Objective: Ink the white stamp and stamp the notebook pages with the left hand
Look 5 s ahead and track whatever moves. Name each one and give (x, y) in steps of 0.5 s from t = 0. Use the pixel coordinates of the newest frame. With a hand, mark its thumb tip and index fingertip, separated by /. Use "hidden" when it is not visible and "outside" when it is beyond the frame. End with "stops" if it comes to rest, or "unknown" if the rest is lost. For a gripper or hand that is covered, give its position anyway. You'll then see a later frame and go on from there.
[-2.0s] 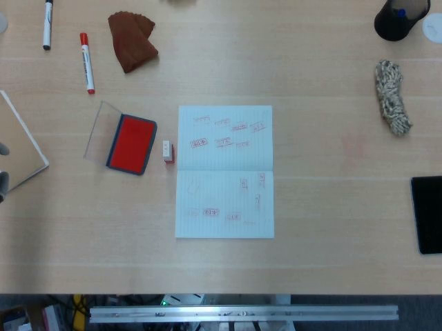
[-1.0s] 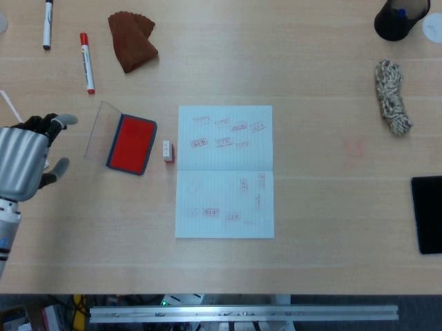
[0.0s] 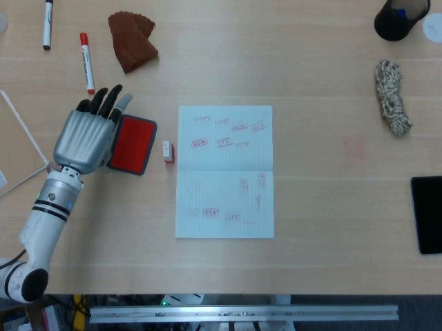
white stamp with red base: (168, 152) (168, 152) (168, 152) (168, 152) (168, 152) (168, 152) (168, 152) (168, 152) (165, 156) (160, 159) (159, 160)
red ink pad with clear lid: (121, 139) (119, 139) (112, 138) stops
left robot hand: (109, 152)/(131, 95) (93, 148)/(117, 97) (84, 140)/(110, 88) (102, 142)/(128, 95) (149, 156)/(174, 127) (164, 158)/(186, 132) (165, 158)/(182, 133) (164, 158)/(179, 137) (158, 161)/(172, 143) (151, 163)/(164, 147) (148, 161)/(166, 139)

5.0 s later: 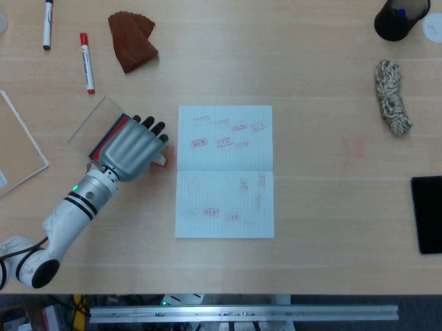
white stamp with red base: (159, 160) (159, 160) (159, 160) (159, 160) (159, 160) (159, 160) (159, 162) (160, 163) (162, 163) (162, 165) (147, 149)
left robot hand: (148, 161)/(166, 139) (148, 158)/(169, 133) (152, 162)/(170, 138) (153, 165)/(167, 141) (153, 165)/(166, 143) (153, 166)/(165, 146) (155, 168)/(168, 148) (155, 168)/(169, 150) (157, 169)/(171, 150) (157, 169)/(171, 150) (142, 154)/(156, 134)

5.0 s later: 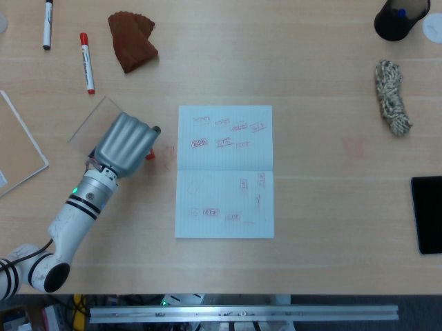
white stamp with red base: (147, 149) (135, 142) (135, 143) (135, 141) (132, 137) (131, 136) (134, 137) (145, 144) (166, 156) (180, 159) (185, 158)
left robot hand: (142, 154)/(156, 134) (130, 147)/(143, 127) (131, 148)/(143, 128) (130, 147)/(143, 127) (127, 142)/(141, 122) (127, 142)/(140, 122) (130, 143)/(143, 123) (140, 149)/(153, 130) (161, 162)/(175, 144) (175, 165)/(191, 148) (181, 164)/(197, 147)

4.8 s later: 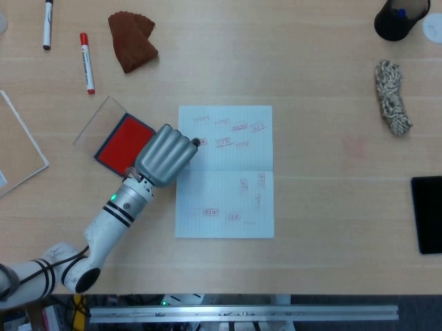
white stamp with red base: (184, 157) (186, 159) (186, 159) (185, 165) (184, 174) (186, 184) (188, 186) (189, 184) (188, 185) (184, 194) (189, 203)
left robot hand: (179, 163)/(195, 146) (183, 165)/(200, 149) (183, 164)/(201, 148) (181, 171)/(199, 154) (180, 180)/(199, 164) (183, 190)/(201, 175) (184, 193)/(203, 179) (186, 191)/(205, 178) (184, 192)/(203, 179) (181, 201)/(200, 185) (186, 210)/(205, 195)

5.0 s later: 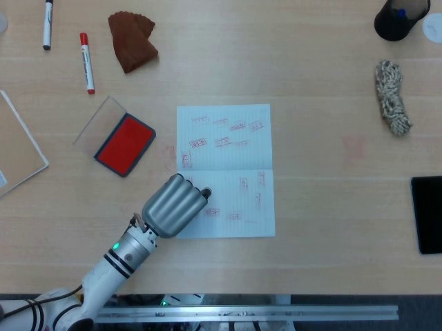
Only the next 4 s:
white stamp with red base: (189, 203) (189, 206) (189, 206) (183, 194) (164, 181) (153, 179) stops
left robot hand: (186, 210)/(205, 195) (185, 213)/(204, 200) (186, 212)/(205, 199) (180, 200)/(199, 185) (161, 187)/(179, 172) (149, 185)/(166, 170) (147, 185)/(165, 171) (138, 180)/(156, 159) (125, 174)/(144, 145)

